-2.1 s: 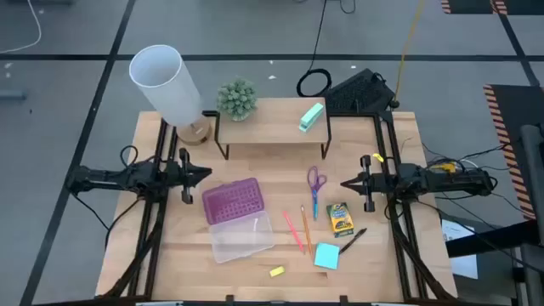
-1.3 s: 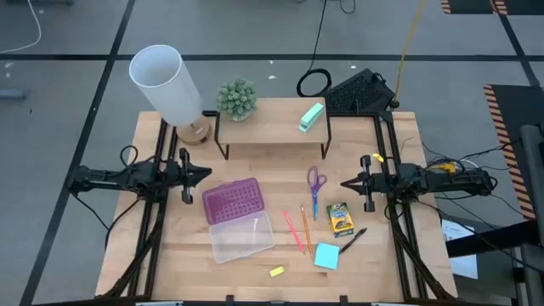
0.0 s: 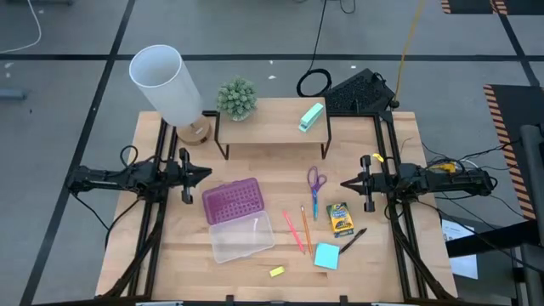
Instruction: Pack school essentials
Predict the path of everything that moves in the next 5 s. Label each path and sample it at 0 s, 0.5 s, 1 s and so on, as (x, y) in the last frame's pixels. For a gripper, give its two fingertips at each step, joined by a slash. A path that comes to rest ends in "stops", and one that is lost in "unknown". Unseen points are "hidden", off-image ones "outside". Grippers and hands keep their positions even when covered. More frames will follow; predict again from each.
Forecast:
robot's left gripper: (212, 171)/(213, 173) (212, 171)/(213, 173) (212, 171)/(213, 173) (212, 170)/(213, 173) (212, 171)/(213, 173) (212, 170)/(213, 173) (210, 169)/(210, 170) (205, 157)/(205, 157) (205, 143)/(205, 144) (231, 167)/(231, 168) (245, 172)/(245, 173)
robot's right gripper: (340, 185)/(340, 185) (340, 185)/(340, 185) (340, 185)/(340, 185) (340, 185)/(340, 185) (340, 185)/(340, 185) (340, 185)/(340, 185) (340, 185)/(340, 185) (340, 185)/(340, 185) (340, 185)/(340, 185) (340, 185)/(340, 185) (345, 175)/(345, 175)

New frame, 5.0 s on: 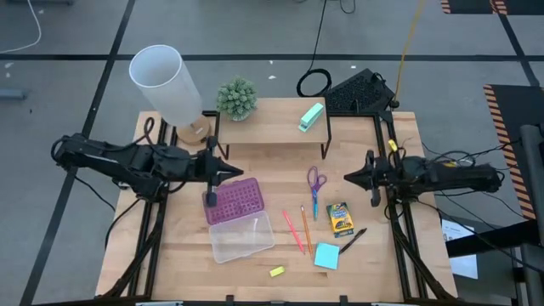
robot's left gripper: (245, 172)/(245, 173) (246, 173)/(246, 175) (248, 173)/(248, 174) (255, 173)/(255, 174) (265, 182)/(265, 183) (270, 190)/(270, 192) (288, 208)/(285, 214) (297, 222)/(292, 229) (296, 226)/(290, 231) (293, 224)/(288, 228) (292, 223)/(288, 226)
robot's right gripper: (345, 176)/(345, 176) (345, 164)/(345, 164) (333, 166)/(333, 166) (316, 173)/(316, 173) (316, 168)/(316, 168) (318, 170)/(318, 170) (329, 174)/(329, 174) (340, 173)/(340, 173) (344, 173)/(344, 173) stops

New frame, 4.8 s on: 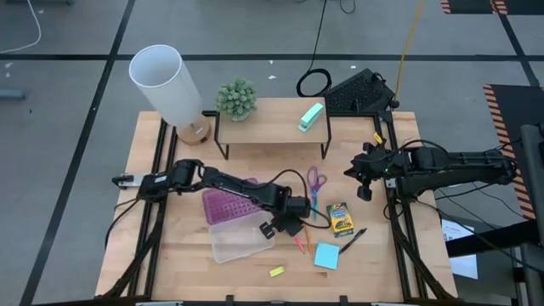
pink pen: (294, 232) (295, 233) (295, 232) (294, 227) (291, 222) (288, 215) (275, 205) (248, 224) (247, 228) (241, 235) (240, 235)
robot's left gripper: (292, 223)/(288, 227) (290, 224)/(289, 225) (291, 224)/(290, 224) (290, 221)/(289, 222) (289, 213)/(288, 214) (285, 208)/(284, 210) (267, 206)/(267, 208) (246, 224)/(247, 225) (239, 232)/(240, 234) (238, 238)/(238, 240) (234, 239)/(234, 240)
robot's right gripper: (345, 173)/(345, 173) (345, 173)/(345, 173) (345, 173)/(345, 173) (346, 174)/(346, 174) (347, 174)/(347, 174) (346, 173)/(346, 173) (342, 172)/(342, 172) (337, 169)/(337, 169) (332, 164)/(332, 164) stops

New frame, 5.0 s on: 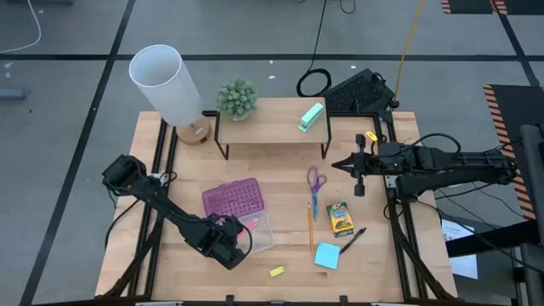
pink pen: (240, 235) (242, 242) (246, 247) stops
blue sticky note pad: (326, 256) (326, 256) (326, 256) (326, 256) (326, 256) (326, 256) (326, 256) (326, 256) (327, 256) (331, 255) (337, 252)
robot's left gripper: (234, 239)/(235, 240) (237, 242)/(237, 243) (240, 247)/(241, 252) (246, 241)/(248, 246) (252, 223)/(253, 228) (253, 196)/(254, 201) (250, 210)/(251, 215) (253, 224)/(254, 230) stops
robot's right gripper: (333, 164)/(333, 164) (333, 165)/(333, 165) (333, 165)/(333, 165) (333, 166)/(333, 166) (321, 177)/(321, 176) (308, 214)/(309, 210) (301, 239)/(303, 230) (307, 241)/(311, 230) (309, 237)/(313, 228) (310, 231)/(314, 224) (312, 226)/(312, 226)

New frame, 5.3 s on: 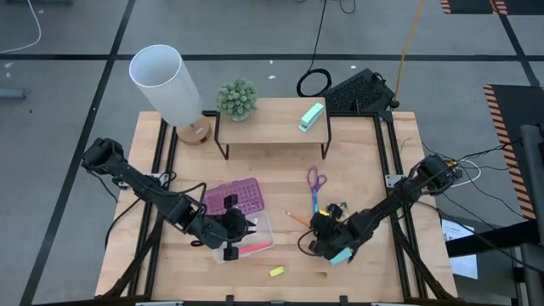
orange pencil: (308, 225) (306, 226) (303, 231) (302, 226) (301, 221) (301, 218) (301, 214) (297, 205) (295, 202) stops
robot's left gripper: (256, 226)/(256, 232) (256, 226)/(256, 232) (257, 227)/(258, 232) (259, 224)/(259, 230) (267, 220)/(267, 231) (277, 214)/(278, 232) (279, 212)/(281, 228) (280, 195)/(282, 211) (279, 192)/(282, 208) (279, 193)/(282, 209) (280, 199)/(281, 206)
robot's right gripper: (310, 227)/(310, 226) (307, 227)/(308, 226) (304, 234)/(305, 233) (305, 228)/(305, 228) (304, 222)/(304, 221) (303, 218)/(303, 217) (306, 215)/(306, 215) (299, 203)/(299, 202) stops

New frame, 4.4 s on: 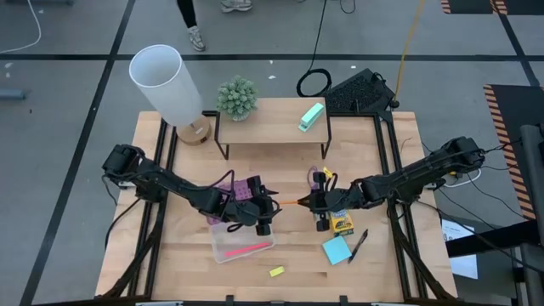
orange pencil: (295, 202) (295, 202) (294, 202) (285, 212) (273, 226) (247, 244) (238, 239) (239, 233) stops
robot's left gripper: (279, 193)/(282, 209) (280, 198)/(282, 207) (281, 201)/(281, 203) (281, 204)/(281, 205) (262, 226)/(262, 227) (233, 249)/(234, 250) (227, 241)/(227, 242) (231, 235)/(231, 236) (231, 231)/(232, 234) (231, 225)/(235, 235) (243, 192)/(246, 203)
robot's right gripper: (298, 202)/(298, 201) (298, 202)/(298, 201) (297, 201)/(297, 201) (297, 209)/(296, 196) (310, 215)/(308, 194) (319, 213)/(318, 194) (319, 213)/(318, 194) (319, 213)/(318, 194) (320, 213)/(318, 194) (319, 212)/(318, 194) (315, 186)/(323, 172)

